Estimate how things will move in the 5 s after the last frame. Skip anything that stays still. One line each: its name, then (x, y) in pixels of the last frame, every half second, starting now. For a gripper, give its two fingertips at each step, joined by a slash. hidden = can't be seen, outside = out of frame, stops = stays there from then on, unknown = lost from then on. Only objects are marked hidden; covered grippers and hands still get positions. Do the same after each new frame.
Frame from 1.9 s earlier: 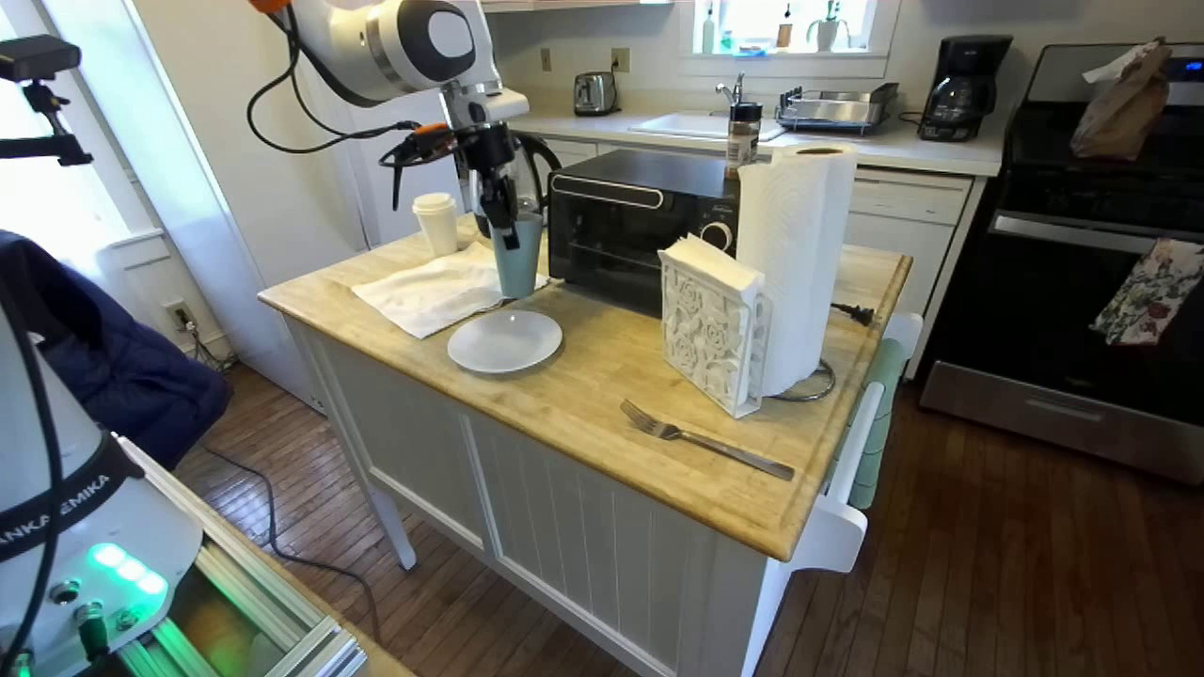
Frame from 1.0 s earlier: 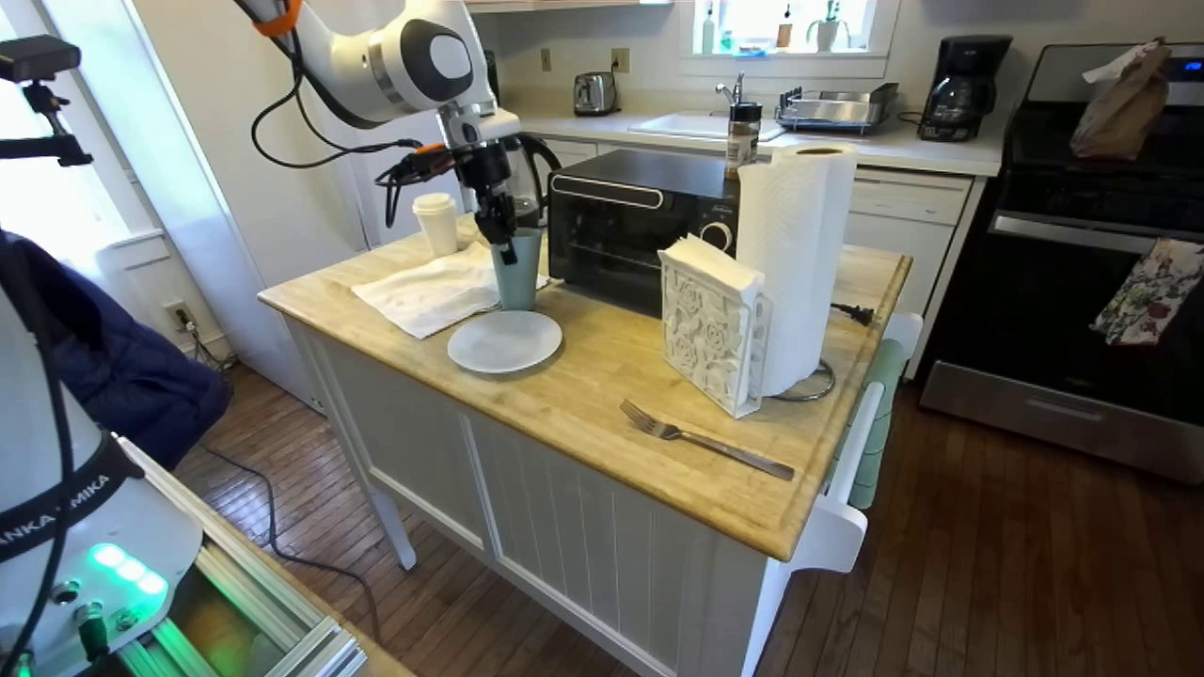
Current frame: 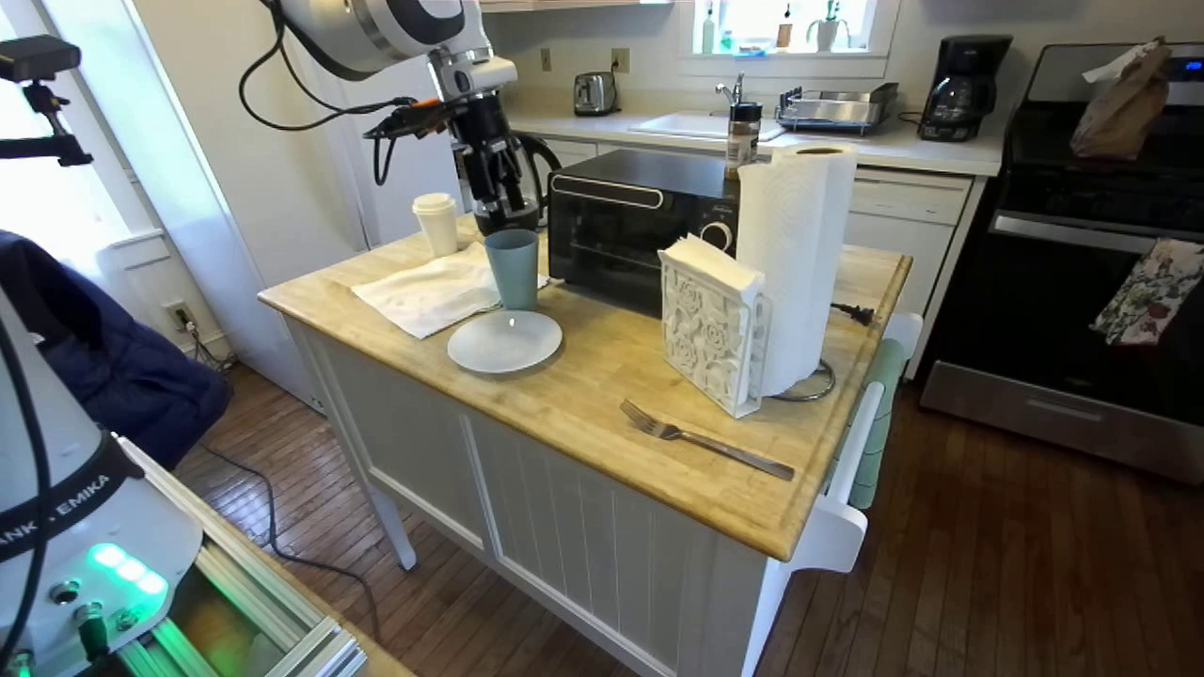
gripper: (503, 225)/(519, 210) (515, 206)/(540, 196) (557, 206)/(582, 196) (556, 211)/(582, 202) (566, 256)/(604, 250) (587, 329)/(624, 311) (589, 341)/(626, 321) (613, 374)/(645, 347) (641, 416)/(668, 381) (646, 447)/(674, 409) (660, 449)/(688, 410)

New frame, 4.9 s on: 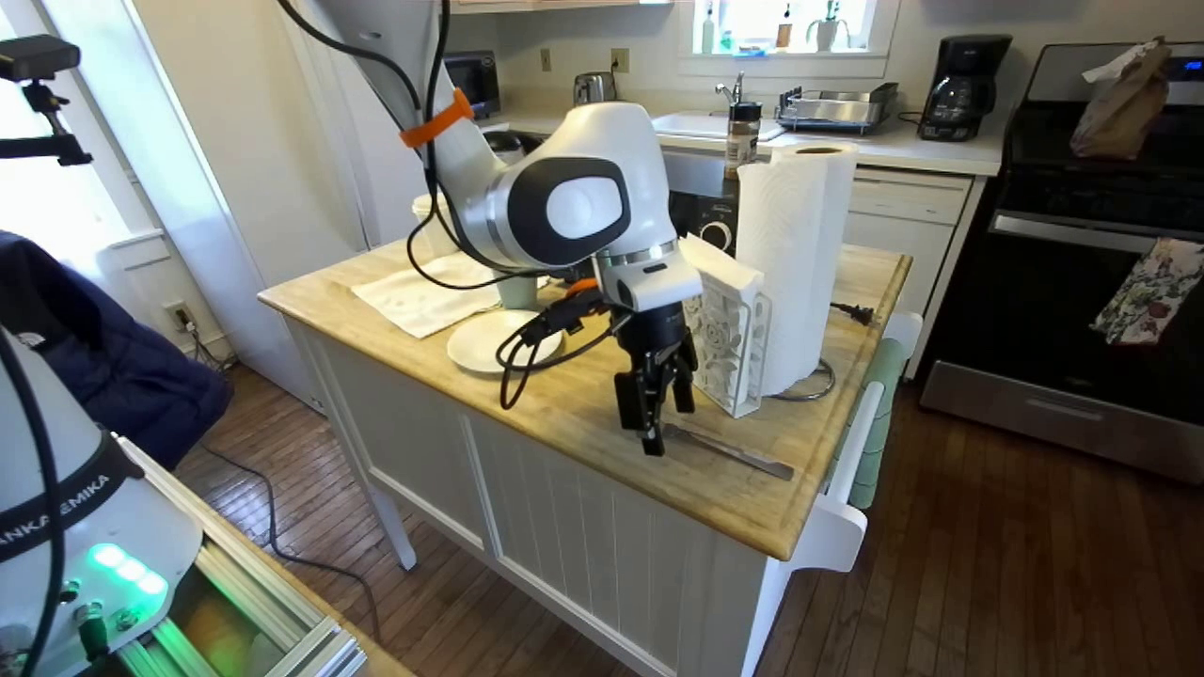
metal fork: (704, 440) (704, 440) (704, 440) (706, 438) (691, 434) (650, 408) (598, 377) (564, 364) (544, 363) (502, 355) (477, 333)
gripper: (656, 450)/(685, 412) (679, 449)/(698, 422) (686, 445)/(702, 420) (694, 435)/(697, 430) (686, 436)/(689, 432) (640, 410)/(643, 407) (593, 377)/(597, 375) (546, 356)/(551, 355) (542, 361)/(547, 360) (494, 358)/(499, 357) (469, 330)/(474, 328)

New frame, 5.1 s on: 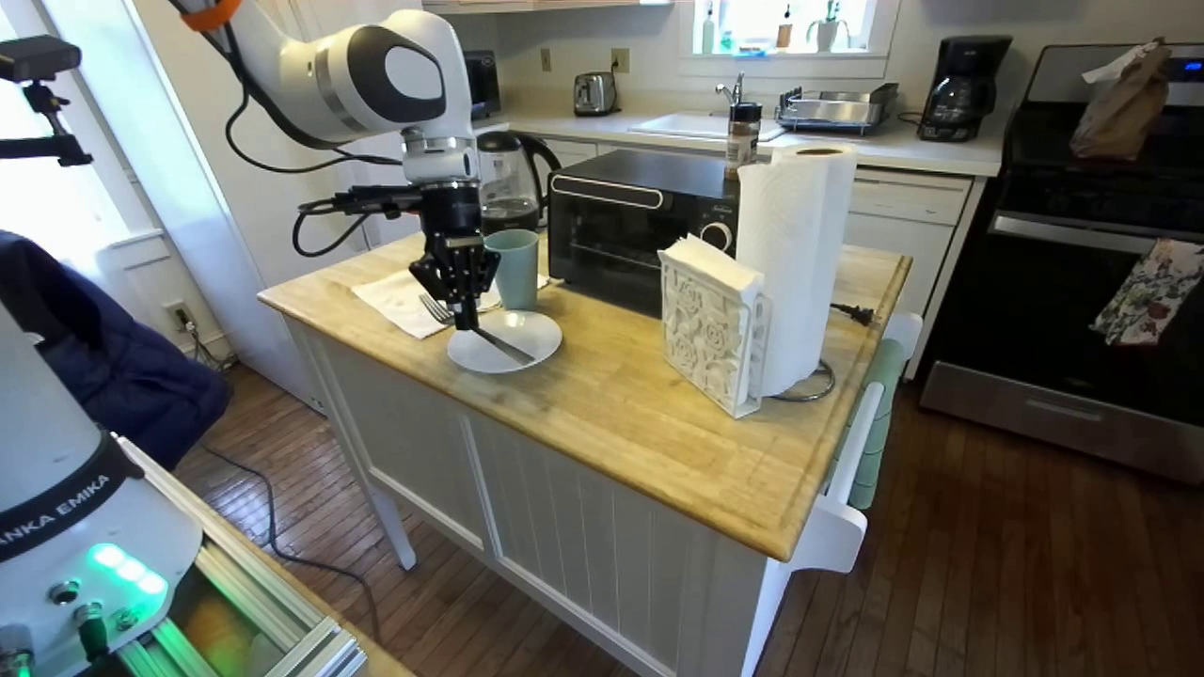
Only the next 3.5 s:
metal fork: (474, 329) (485, 327) (488, 332) (496, 338) (515, 344) stops
gripper: (468, 328)/(474, 326) (478, 325)/(483, 322) (481, 332)/(485, 329) (484, 336)/(488, 333) (477, 340)/(495, 327) (471, 328)/(506, 304) (477, 301)/(505, 280) (493, 255)/(497, 237)

